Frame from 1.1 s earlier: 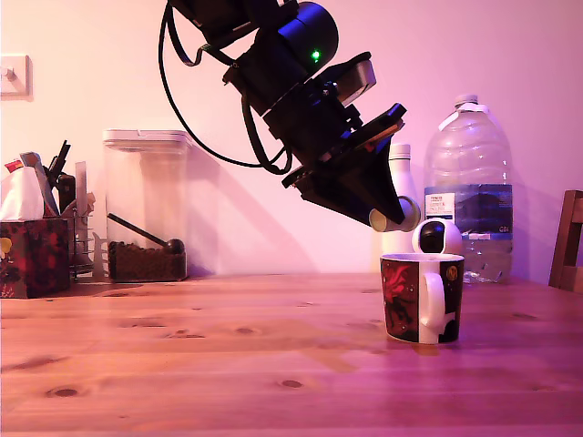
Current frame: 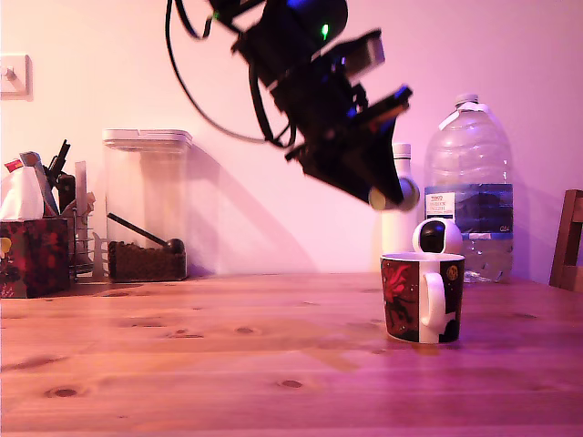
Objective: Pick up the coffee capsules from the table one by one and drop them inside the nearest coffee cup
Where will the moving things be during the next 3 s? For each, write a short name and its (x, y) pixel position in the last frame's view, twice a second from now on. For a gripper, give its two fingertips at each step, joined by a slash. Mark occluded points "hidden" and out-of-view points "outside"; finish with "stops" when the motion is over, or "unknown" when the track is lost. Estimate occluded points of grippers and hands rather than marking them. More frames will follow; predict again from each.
white coffee capsule: (394, 196) (409, 192) (415, 223) (414, 224) hidden hidden hidden
black robot gripper: (400, 203)/(386, 207) (414, 200)/(400, 204) (421, 231)/(406, 233) (424, 227)/(410, 229) (432, 214)/(421, 215) (440, 201)/(431, 201) (445, 194)/(437, 193)

